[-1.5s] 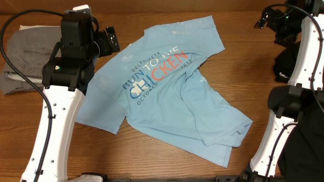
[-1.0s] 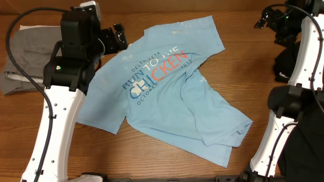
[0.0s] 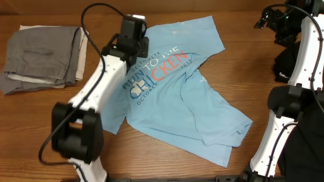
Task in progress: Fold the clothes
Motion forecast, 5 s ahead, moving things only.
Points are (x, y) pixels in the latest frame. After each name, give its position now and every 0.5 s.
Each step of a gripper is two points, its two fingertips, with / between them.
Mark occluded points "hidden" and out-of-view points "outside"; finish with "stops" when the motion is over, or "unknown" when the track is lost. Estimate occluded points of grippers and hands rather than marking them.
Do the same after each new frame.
light blue printed t-shirt: (164, 91) (162, 91) (160, 91) (159, 92) (159, 92) (158, 92) (152, 90) stops
robot's left gripper: (137, 42)/(137, 42) (115, 60)/(115, 60) (99, 76)/(99, 76) (98, 62)/(98, 62) (132, 45)/(132, 45) (126, 48)/(126, 48) (110, 40)/(117, 38) (75, 8)/outside (74, 14)/(101, 3) stops
robot's right gripper: (255, 27)/(276, 41) (255, 27)/(276, 41) (255, 27)/(276, 41) (255, 27)/(276, 41) (255, 27)/(276, 41) (255, 27)/(276, 41) (255, 27)/(276, 41) (255, 27)/(276, 41) (253, 27)/(273, 41) (259, 63)/(284, 78) (211, 120)/(237, 121)

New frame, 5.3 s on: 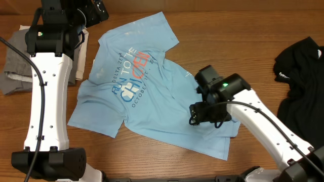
robot's right gripper: (194, 121)/(215, 119) (195, 122)/(209, 121) (197, 126)/(208, 125) (198, 127)/(205, 126) (198, 128)/(206, 127) (195, 130)/(205, 129) (195, 131)/(204, 130) (195, 131)/(204, 129) (199, 132)/(204, 131) (201, 121)/(206, 121) (197, 127)/(205, 126)

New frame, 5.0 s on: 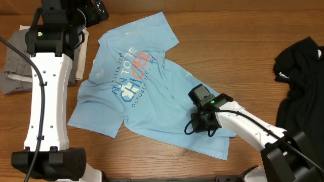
light blue printed t-shirt: (150, 90) (150, 90) (150, 90) (149, 87) (148, 84) stops
robot's right gripper: (197, 127)/(205, 126) (195, 131)/(204, 130) (195, 131)/(203, 130) (202, 130)/(202, 130) (214, 105)/(214, 105) (204, 112)/(204, 112) (202, 116)/(205, 116) (208, 118)/(212, 118) (209, 117)/(215, 117) stops

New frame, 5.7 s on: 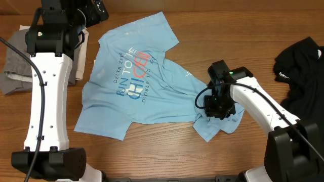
light blue printed t-shirt: (148, 84) (148, 84) (148, 84) (150, 83) (155, 81) (159, 80) (164, 79) stops
robot's left gripper: (73, 14)/(101, 4) (73, 14)/(101, 4) (73, 14)/(101, 4) (73, 14)/(101, 3) (73, 14)/(101, 3) (73, 14)/(101, 4) (73, 14)/(101, 3) (73, 14)/(101, 3) (73, 14)/(101, 3) (84, 18)/(109, 10) (164, 15)/(164, 15)
robot's right gripper: (208, 116)/(215, 116) (211, 116)/(211, 116) (214, 115)/(214, 115) (229, 91)/(229, 91) (246, 72)/(246, 72) (255, 63)/(255, 63) (262, 49)/(281, 54) (245, 43)/(267, 51) stops

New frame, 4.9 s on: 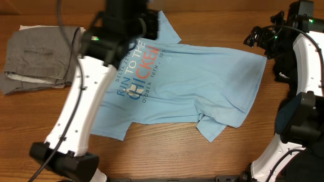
robot's left gripper: (156, 15)/(156, 15) (169, 30)/(169, 30) (155, 37)/(155, 37) (143, 28)/(149, 29) (126, 2)/(148, 1) (99, 47)/(129, 42) (88, 72)/(123, 67) (90, 74)/(125, 68) (89, 74)/(124, 68) (100, 68)/(132, 64) (97, 64)/(127, 59)
robot's right gripper: (245, 43)/(265, 53) (245, 43)/(265, 53) (244, 43)/(265, 53) (244, 43)/(265, 52) (244, 43)/(265, 53) (245, 43)/(265, 52) (239, 40)/(255, 57) (246, 71)/(246, 71) (246, 109)/(246, 109) (219, 129)/(219, 129) (216, 133)/(216, 133)

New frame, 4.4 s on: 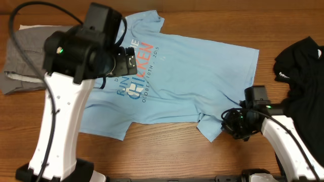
light blue printed t-shirt: (161, 78) (161, 78) (165, 81) (170, 83) stops
robot's left gripper: (96, 70)/(129, 65) (102, 65)/(132, 60) (74, 65)/(104, 56) (67, 66)/(96, 55) (68, 71)/(97, 60) (73, 106)/(99, 93) (85, 119)/(108, 106) (86, 118)/(109, 105) (86, 118)/(109, 105) (88, 127)/(108, 116) (85, 131)/(102, 123)
robot's right gripper: (223, 129)/(223, 129) (214, 132)/(214, 132) (225, 136)/(225, 136) (255, 142)/(255, 142) (263, 140)/(263, 140) (238, 131)/(242, 134) (240, 132)/(253, 148) (246, 137)/(254, 152) (247, 143)/(248, 145) stops

